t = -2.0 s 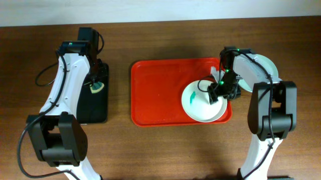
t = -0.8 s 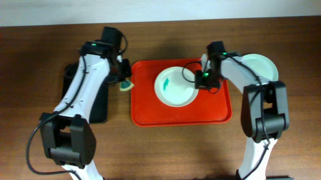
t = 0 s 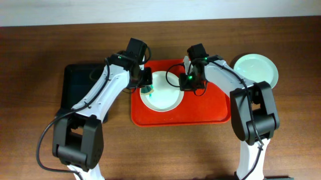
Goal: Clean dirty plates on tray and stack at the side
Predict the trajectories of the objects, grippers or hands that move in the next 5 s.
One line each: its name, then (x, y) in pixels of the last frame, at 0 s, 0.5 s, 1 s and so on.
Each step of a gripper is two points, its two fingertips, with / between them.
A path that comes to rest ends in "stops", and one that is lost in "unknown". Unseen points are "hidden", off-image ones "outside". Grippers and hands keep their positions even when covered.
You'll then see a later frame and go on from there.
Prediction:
green and yellow sponge: (146, 89) (158, 91) (159, 93) (141, 89) (153, 94) (139, 89) (112, 82) (86, 95) (84, 90) (88, 94) (87, 93)
robot's left gripper: (145, 82)/(145, 82) (157, 84)/(157, 84) (156, 88)/(156, 88) (138, 84)/(138, 84) (154, 92)/(154, 92) (136, 85)/(136, 85) (108, 75)/(108, 75) (84, 93)/(86, 92) (83, 89)/(83, 89) (83, 91)/(87, 88) (79, 91)/(87, 84)

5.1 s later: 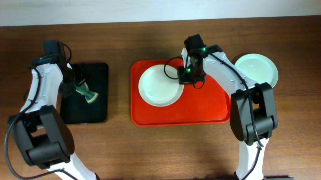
white plate with green stain: (161, 85) (168, 84) (165, 74) (194, 71) (231, 70) (259, 70) (255, 72) stops
robot's right gripper: (182, 83)/(182, 83) (178, 70)/(178, 70) (165, 62)/(165, 62) (202, 62)/(202, 62) (263, 70)/(263, 70) (276, 82)/(276, 82) (272, 76)/(283, 86) (250, 79)/(274, 89) (242, 108)/(271, 112) (236, 121)/(264, 123) (212, 127)/(236, 115)

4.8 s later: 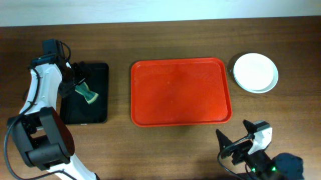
robot's left gripper: (71, 90)/(89, 75) (71, 90)/(89, 75) (71, 90)/(89, 75) (71, 90)/(89, 75) (71, 90)/(89, 75) (71, 90)/(89, 75) (71, 90)/(89, 75) (71, 90)/(89, 75) (51, 77)/(74, 60) (83, 95)/(114, 102) (86, 108)/(116, 115)
robot's right gripper: (218, 130)/(243, 120) (211, 120)/(235, 108) (220, 111)/(247, 106) (221, 110)/(246, 107) (224, 109)/(250, 108) stops

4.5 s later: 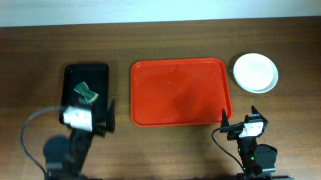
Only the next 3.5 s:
robot's left gripper: (83, 95)/(114, 102) (86, 108)/(116, 115) (75, 110)/(104, 109) (73, 117)/(100, 112) (78, 115)/(105, 113) stops

